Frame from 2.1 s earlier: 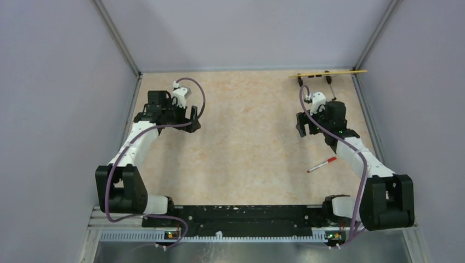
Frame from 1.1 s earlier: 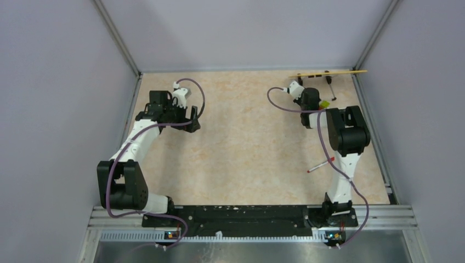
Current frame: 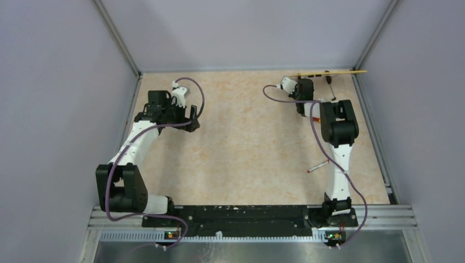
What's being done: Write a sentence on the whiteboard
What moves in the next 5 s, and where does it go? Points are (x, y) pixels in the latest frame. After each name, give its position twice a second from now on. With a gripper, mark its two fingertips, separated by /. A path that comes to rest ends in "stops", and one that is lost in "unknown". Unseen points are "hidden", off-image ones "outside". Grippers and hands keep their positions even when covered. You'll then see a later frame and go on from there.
yellow-framed whiteboard: (328, 74) (328, 74) (328, 74) (328, 74) (323, 83) (318, 91) (317, 93) (315, 95) (313, 96) (312, 98) (310, 99)
robot's left gripper: (183, 120)/(199, 125) (183, 119)/(199, 125) (183, 120)/(199, 125) (183, 119)/(199, 125) (183, 119)/(199, 125) (185, 119)/(201, 125) (188, 120)/(203, 126) (204, 92)/(217, 99) (248, 86)/(256, 90) (264, 93)/(270, 95) (275, 99)/(280, 101)
robot's right gripper: (304, 91)/(305, 91) (304, 96)/(304, 96) (305, 96)/(305, 95) (305, 100)/(305, 99) (298, 110)/(298, 109) (296, 117)/(296, 117) (295, 128)/(295, 126) (287, 146)/(290, 135) (287, 147)/(292, 136) (290, 137)/(297, 126) (291, 129)/(300, 120)

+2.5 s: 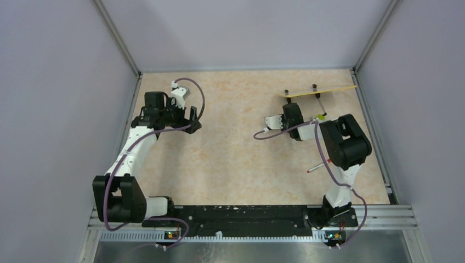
yellow-framed whiteboard: (318, 92) (317, 93) (315, 95) (313, 96) (312, 98) (310, 99) (308, 101) (307, 102) (305, 104) (304, 105) (302, 107)
robot's left gripper: (185, 119)/(201, 125) (188, 120)/(203, 126) (205, 92)/(217, 98) (248, 86)/(256, 90) (264, 93)/(270, 95) (275, 99)/(280, 102) (271, 115)/(274, 118) (262, 125)/(266, 129) (217, 114)/(225, 118) (213, 111)/(220, 116) (212, 111)/(220, 117)
robot's right gripper: (296, 117)/(296, 117) (295, 128)/(295, 126) (287, 146)/(290, 135) (287, 147)/(292, 136) (290, 137)/(297, 126) (291, 129)/(300, 120) (296, 109)/(308, 102) (290, 83)/(297, 79) (278, 105)/(282, 102) (277, 117)/(279, 115) (277, 136)/(279, 134)

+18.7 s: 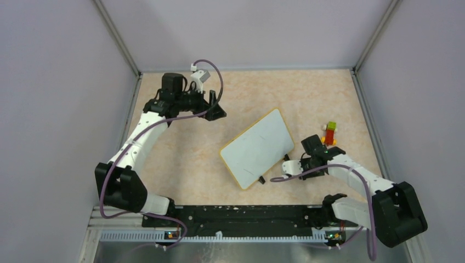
white marker pen: hidden hidden (277, 105) (276, 93) (275, 84) (273, 85) (265, 86) (251, 92) (253, 105) (254, 111) (257, 113)
red marker cap: hidden hidden (276, 119) (270, 107) (265, 97) hidden hidden (236, 102) (237, 112) (238, 116) (242, 117)
robot's left gripper: (213, 108)/(225, 113) (210, 107)/(223, 111) (206, 89)/(219, 96) (236, 93)/(245, 105) (256, 97)/(267, 112) (261, 97)/(267, 103) (257, 99)/(257, 100) (238, 105)/(238, 106) (237, 117)/(237, 119) (241, 120)/(241, 121) (244, 121)/(245, 122)
robot's right gripper: (314, 172)/(312, 167) (307, 167)/(307, 166) (284, 115)/(284, 114) (280, 72)/(281, 72) (283, 72)/(284, 73) (281, 76)/(281, 77) (268, 83)/(281, 88) (270, 98)/(280, 95) (269, 110)/(269, 103) (269, 115)/(266, 111) (256, 119)/(258, 115)

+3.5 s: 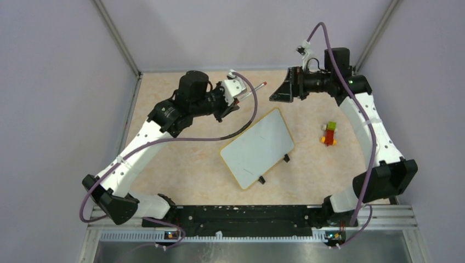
white marker pen: (251, 92) (253, 105) (254, 111) (257, 113) (260, 115) (262, 116) (263, 117) (264, 117) (270, 117) (276, 121) (277, 124)
red marker cap: (236, 102) (237, 112) (238, 116) (242, 117) (245, 119) (245, 119) (245, 120) (246, 120) hidden hidden hidden
robot's left gripper: (238, 105)/(238, 106) (236, 117)/(237, 119) (241, 120)/(241, 121) (244, 121)/(245, 122) (247, 122)/(247, 124) (246, 123)/(246, 124) (247, 124)/(247, 125) (246, 124)/(246, 125) (215, 124)/(216, 125) (197, 147)/(197, 148) (194, 153)/(194, 154)
robot's right gripper: (270, 98)/(281, 94) (269, 109)/(269, 102) (269, 115)/(266, 112) (256, 119)/(258, 114) (255, 117)/(259, 114) (254, 117)/(256, 116) (254, 119)/(255, 118) (256, 119)/(256, 118) (272, 110)/(272, 109) (275, 119)/(275, 119) (275, 124)/(276, 124)

